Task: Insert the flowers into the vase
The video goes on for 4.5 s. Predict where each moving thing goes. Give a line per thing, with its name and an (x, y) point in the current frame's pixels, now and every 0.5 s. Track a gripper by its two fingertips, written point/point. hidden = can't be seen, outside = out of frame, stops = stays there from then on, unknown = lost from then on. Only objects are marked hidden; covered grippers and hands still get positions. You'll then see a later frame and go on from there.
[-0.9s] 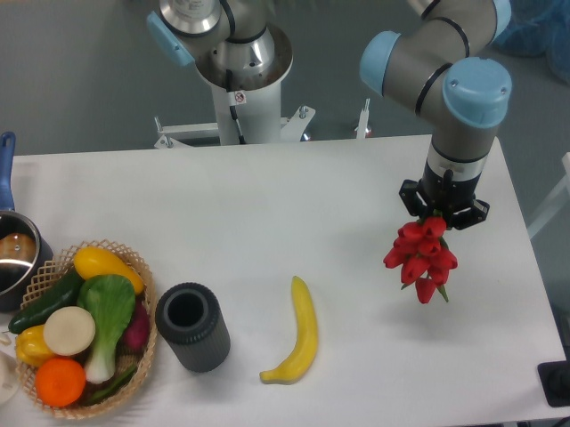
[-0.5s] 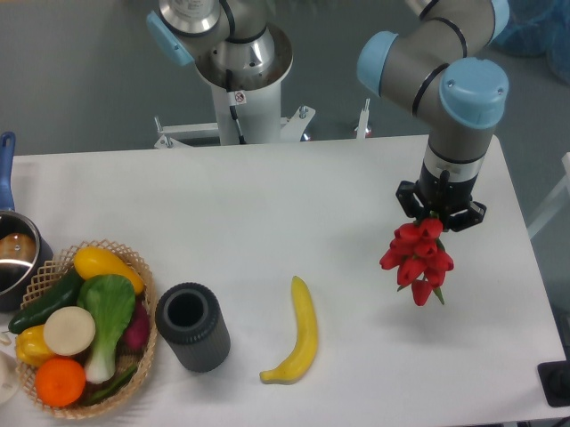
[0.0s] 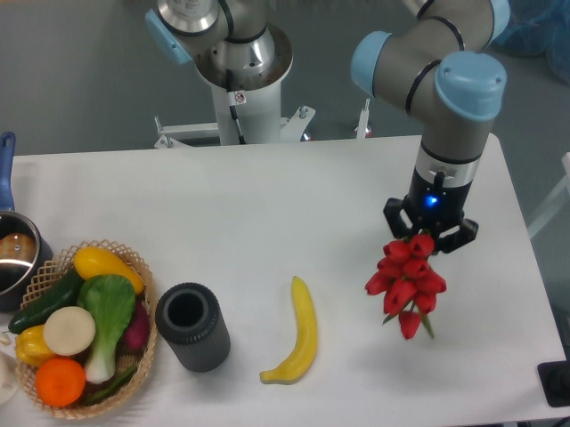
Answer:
red tulip bouquet: (407, 283) (354, 318) (264, 298) (201, 269) (176, 252) (165, 264) (170, 288) (175, 304) (172, 306) (169, 308)
gripper: (421, 257)/(420, 257) (360, 301)/(358, 300) (279, 313)/(274, 310) (198, 274)/(193, 269) (176, 261)/(171, 255) (165, 277)/(160, 270) (180, 302)/(173, 293) (185, 314)/(177, 302) (210, 326)/(175, 278) (248, 313)/(208, 271)

